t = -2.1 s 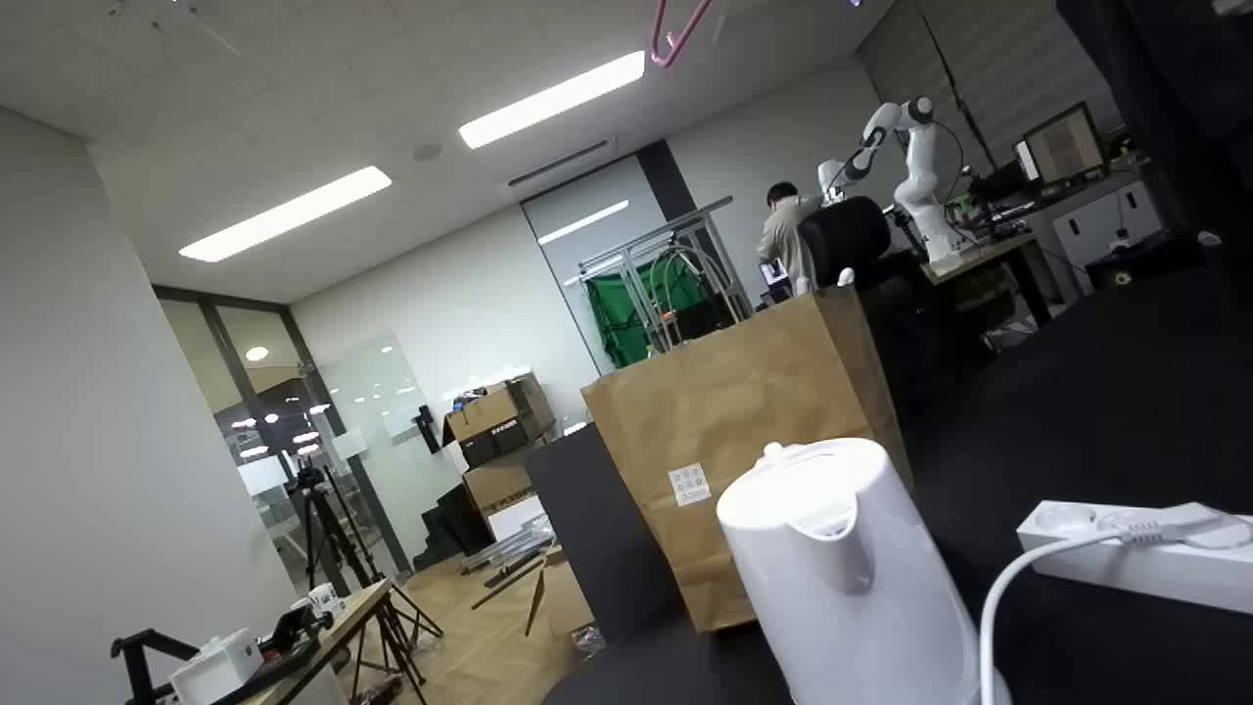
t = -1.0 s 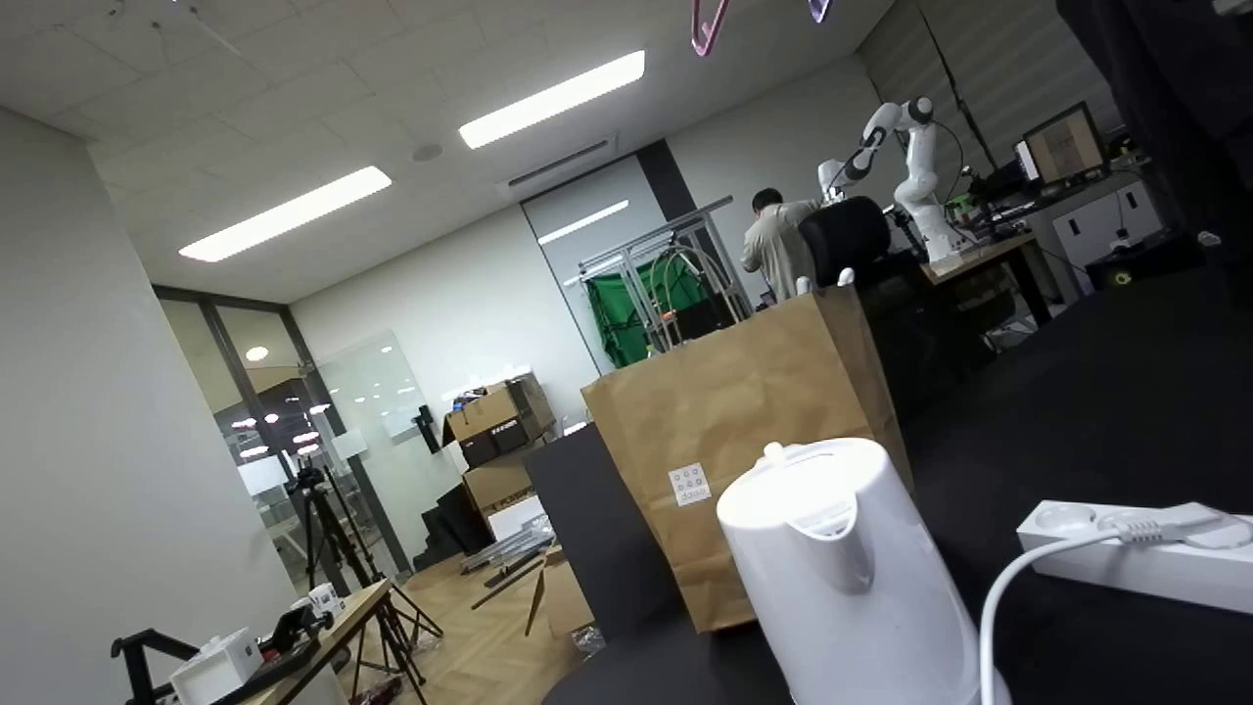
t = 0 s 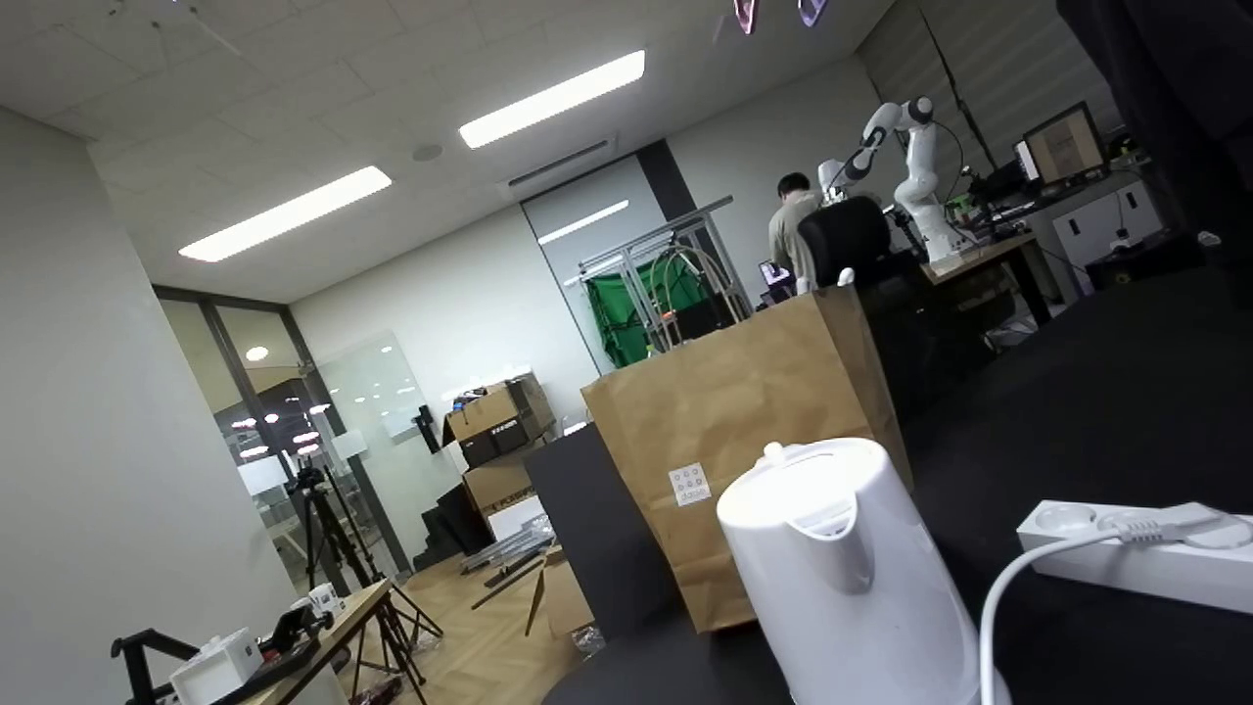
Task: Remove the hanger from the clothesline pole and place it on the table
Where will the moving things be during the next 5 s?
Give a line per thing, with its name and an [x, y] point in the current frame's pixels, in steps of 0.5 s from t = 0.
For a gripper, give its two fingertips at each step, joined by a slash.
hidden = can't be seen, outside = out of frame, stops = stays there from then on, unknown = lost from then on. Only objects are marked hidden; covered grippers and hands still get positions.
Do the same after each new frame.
purple plastic hanger: [812, 6] [833, 4] [852, 2] [847, 2] [847, 2] [850, 2] [854, 2] [840, 4] [817, 7] [793, 9] [769, 12]
pink plastic hanger: [746, 14] [759, 12] [778, 6] stops

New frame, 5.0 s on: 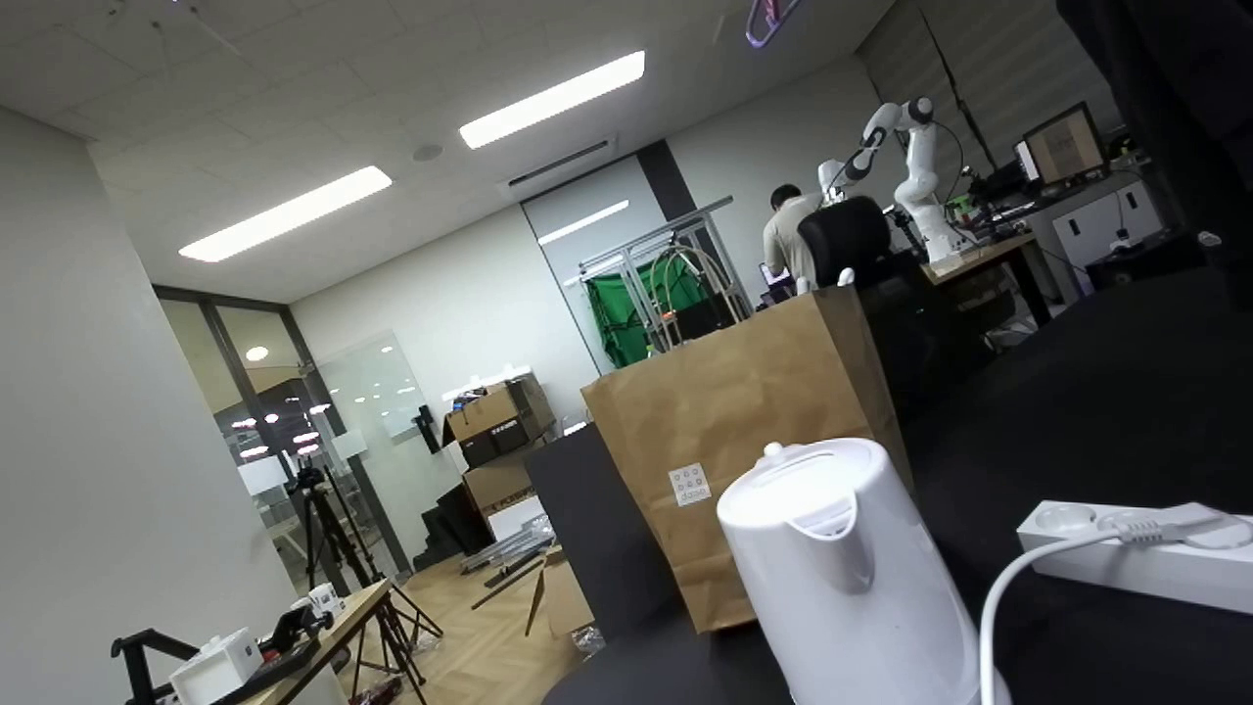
purple plastic hanger: [769, 12] [776, 12] [793, 8] [790, 6] [788, 5] [807, 8] [862, 20] [936, 51] [1022, 88] [1086, 110] [1085, 110]
black robot gripper: outside outside outside outside outside outside outside outside [987, 26]/[979, 19] [1043, 44]/[1036, 36] [1043, 45]/[1036, 37]

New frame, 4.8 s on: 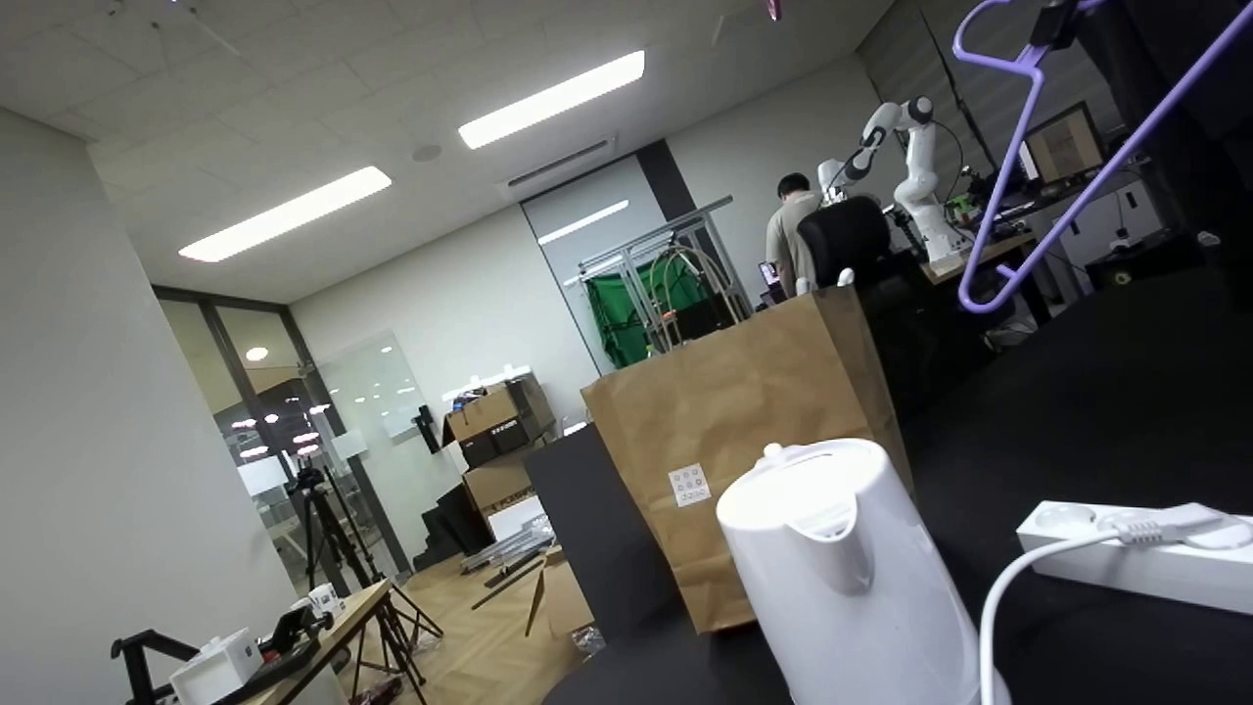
purple plastic hanger: [1085, 110] [1085, 110] [1143, 123] [1201, 187] [1214, 239] [1211, 242] [1196, 262] [1181, 287] [1177, 307] [1158, 313] [1122, 311]
black robot gripper: [1043, 45]/[1036, 37] [1043, 45]/[1036, 37] [1104, 53]/[1096, 45] [1194, 104]/[1184, 96] [1212, 159]/[1202, 151] [1212, 162]/[1202, 154] [1203, 189]/[1194, 182] [1190, 228]/[1180, 220] [1183, 249]/[1173, 241] [1160, 261]/[1152, 253] [1117, 272]/[1111, 262]

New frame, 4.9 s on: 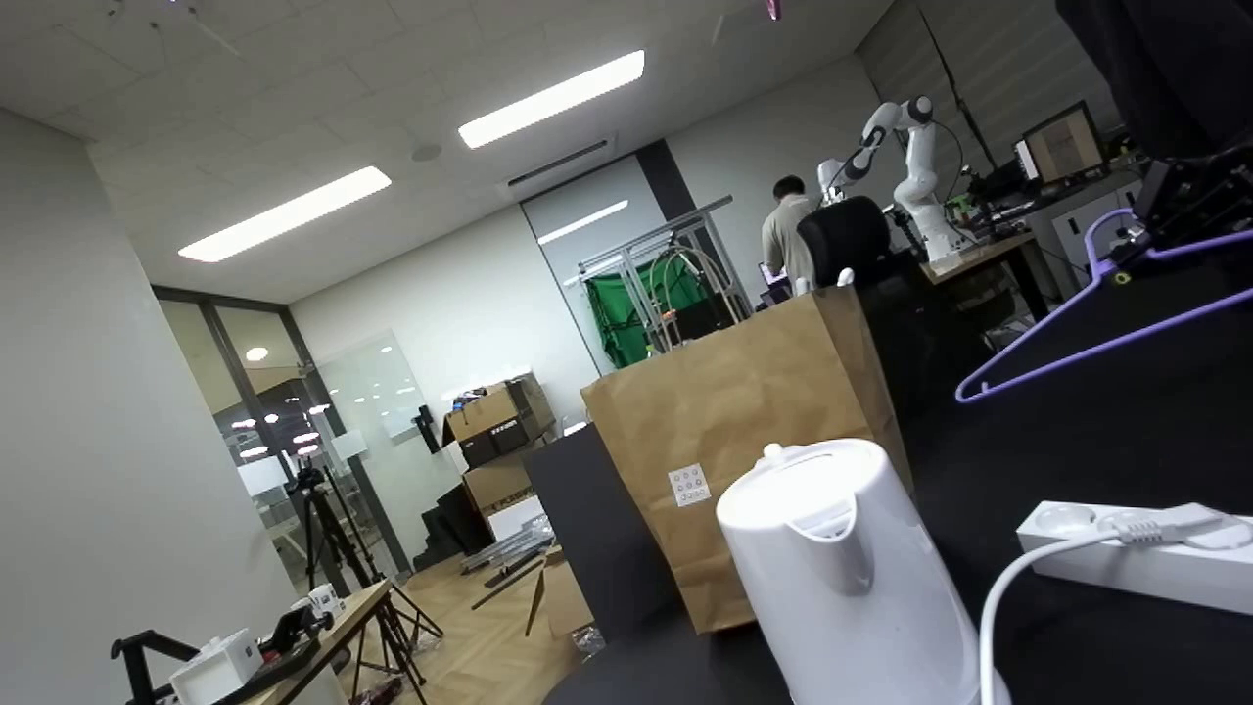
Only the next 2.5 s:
purple plastic hanger: [1124, 305] [1113, 346] [1100, 361] [1090, 376] [1102, 395] [1118, 403]
black robot gripper: [1120, 266]/[1114, 257] [1100, 309]/[1094, 299] [1088, 325]/[1083, 315] [1079, 338]/[1075, 328] [1102, 327]/[1079, 301] [1147, 292]/[1079, 274]

